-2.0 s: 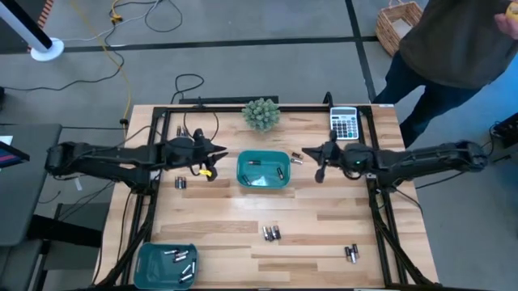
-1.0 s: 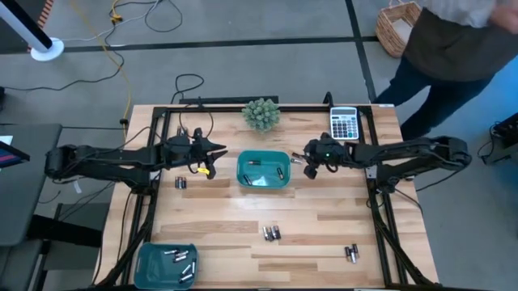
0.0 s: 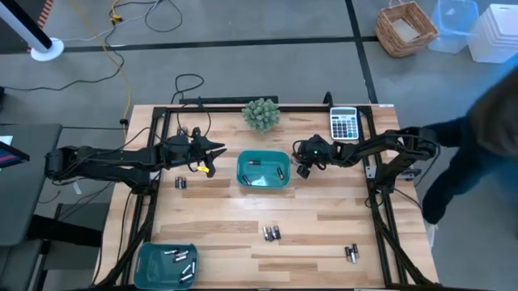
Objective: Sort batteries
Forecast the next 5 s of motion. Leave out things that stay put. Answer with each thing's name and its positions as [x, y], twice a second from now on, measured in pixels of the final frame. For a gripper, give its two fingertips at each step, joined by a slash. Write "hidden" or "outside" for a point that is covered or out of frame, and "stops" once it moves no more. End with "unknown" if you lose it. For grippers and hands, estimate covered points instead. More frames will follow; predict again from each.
black and copper battery: [297, 155] [295, 151] [294, 147] [288, 152] [276, 170] [268, 179] stops
robot's right gripper: [295, 157]/[298, 153] [296, 155]/[297, 154] [295, 149]/[295, 147] [288, 156]/[288, 155] [273, 171]/[273, 165] [279, 163]/[281, 154] [296, 164]/[299, 157] [297, 175]/[301, 168] [294, 172]/[297, 165] [293, 171]/[295, 168] [294, 170]/[295, 169]

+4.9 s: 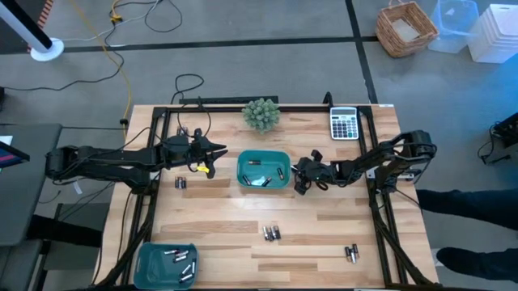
silver battery: [295, 170] [297, 167] [299, 165] [298, 163] [288, 168] [264, 177] [235, 194] [209, 217] [196, 233] [186, 247] [179, 256]
robot's left gripper: [227, 147]/[228, 150] [227, 147]/[228, 150] [227, 147]/[228, 150] [227, 147]/[228, 150] [229, 156]/[230, 159] [232, 166]/[231, 175] [221, 175]/[219, 184] [210, 179]/[208, 189] [200, 178]/[196, 187] [185, 171]/[181, 181] [185, 172]/[181, 181]
robot's right gripper: [294, 170]/[295, 169] [297, 170]/[298, 168] [300, 168]/[301, 166] [300, 167]/[301, 165] [290, 171]/[291, 169] [263, 178]/[264, 176] [237, 197]/[237, 195] [212, 219]/[212, 216] [189, 246]/[189, 243] [184, 253]/[184, 250] [182, 260]/[182, 257]

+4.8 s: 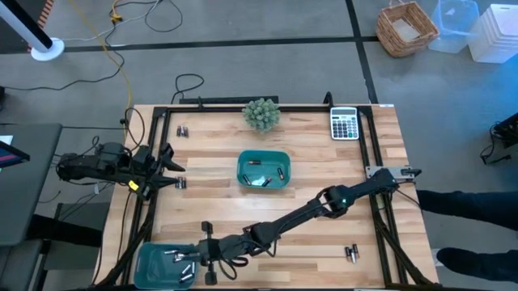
robot's left gripper: [185, 171]/[180, 181] [185, 172]/[181, 181] [186, 172]/[182, 181] [186, 172]/[182, 181] [186, 172]/[182, 182] [187, 172]/[183, 181] [188, 169]/[184, 179] [200, 166]/[198, 176] [212, 166]/[212, 175] [224, 156]/[226, 165] [232, 152]/[234, 159]
robot's right gripper: [183, 258]/[183, 255] [181, 259]/[182, 257] [184, 259]/[184, 256] [186, 260]/[187, 255] [184, 263]/[184, 250] [183, 250]/[183, 237] [203, 227]/[204, 215] [254, 204]/[256, 193] [290, 181]/[293, 172] [306, 170]/[311, 162] [303, 170]/[307, 162]

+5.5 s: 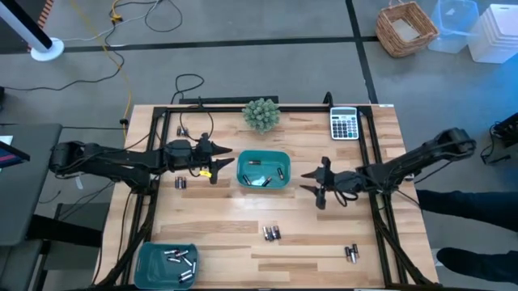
robot's right gripper: [299, 186]/[301, 177] [289, 213]/[290, 201] [276, 236]/[279, 224] [279, 238]/[282, 227] [279, 238]/[284, 227] [277, 238]/[282, 227] [276, 238]/[281, 228] [274, 237]/[279, 226] [276, 233]/[281, 223] [280, 226]/[283, 220] [281, 222]/[282, 221]

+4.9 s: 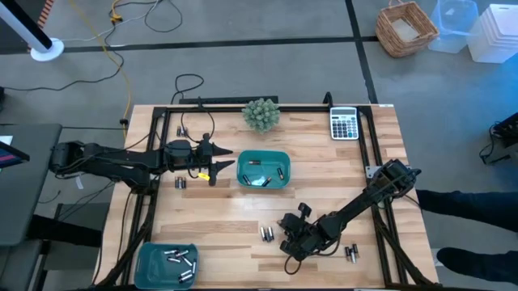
black and copper battery: [281, 225] [281, 222] [281, 219] [279, 215] [272, 208] [261, 201] [254, 198] [259, 180] [267, 163] [266, 164] [263, 168]
robot's left gripper: [234, 153]/[235, 161] [235, 157]/[235, 165] [235, 157]/[235, 166] [235, 167]/[234, 176] [234, 184]/[231, 193] [234, 186]/[232, 196] [232, 185]/[230, 195] [228, 178]/[227, 188] [230, 174]/[230, 184] [233, 168]/[234, 177] [216, 164]/[218, 173]
robot's right gripper: [281, 223]/[282, 221] [281, 221]/[282, 219] [280, 219]/[280, 217] [278, 215]/[279, 214] [271, 210]/[271, 208] [257, 199]/[258, 197] [252, 201]/[252, 199] [254, 177]/[254, 176] [269, 162]/[270, 160] [267, 165]/[271, 155] [271, 171]/[274, 161]

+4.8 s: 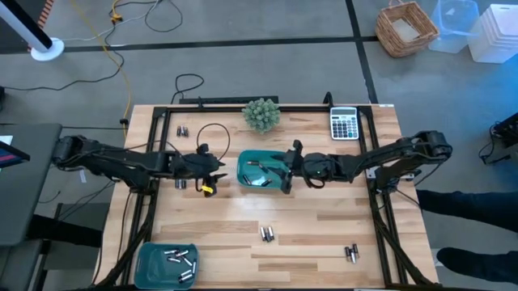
silver battery: [267, 235] [267, 235] [267, 235] [267, 235] [267, 235] [267, 235] [267, 236] [269, 237] [275, 235] [280, 233] [287, 231]
black and silver battery: [271, 233] [271, 233] [271, 233] [271, 233] [271, 233] [271, 233] [271, 233] [272, 232] [278, 231] [285, 230] [292, 228]
robot's left gripper: [226, 165]/[227, 174] [218, 173]/[220, 183] [238, 203]/[235, 215] [256, 224]/[250, 236] [266, 228]/[261, 239] [265, 228]/[260, 239] [265, 230]/[260, 240] [262, 233]/[259, 239] [259, 236]/[258, 239] stops
robot's right gripper: [267, 167]/[271, 157] [276, 173]/[279, 162] [286, 164]/[290, 154] stops

